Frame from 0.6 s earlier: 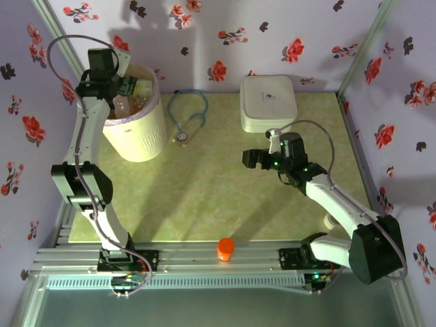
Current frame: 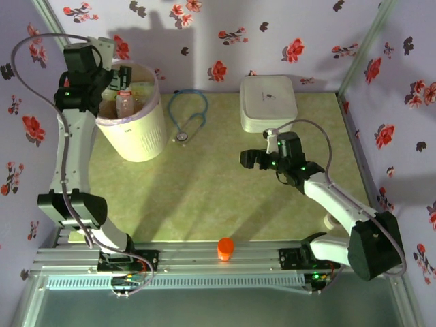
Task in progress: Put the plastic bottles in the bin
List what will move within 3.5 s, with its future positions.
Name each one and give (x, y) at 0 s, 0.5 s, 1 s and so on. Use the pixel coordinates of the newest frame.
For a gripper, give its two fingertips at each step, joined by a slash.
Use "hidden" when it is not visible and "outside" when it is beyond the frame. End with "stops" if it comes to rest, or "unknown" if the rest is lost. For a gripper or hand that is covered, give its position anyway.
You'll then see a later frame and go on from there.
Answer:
robot's left gripper: (99, 64)/(124, 70) (114, 77)/(125, 77) (95, 65)/(122, 63) (104, 147)/(135, 144) (110, 168)/(137, 162) (109, 161)/(134, 155) (114, 157)/(138, 153) (114, 157)/(138, 152)
robot's right gripper: (242, 155)/(262, 153) (242, 155)/(262, 153) (246, 143)/(267, 141) (285, 133)/(311, 135) (292, 150)/(317, 151) (291, 149)/(315, 151) (299, 151)/(322, 156) (298, 150)/(321, 156)

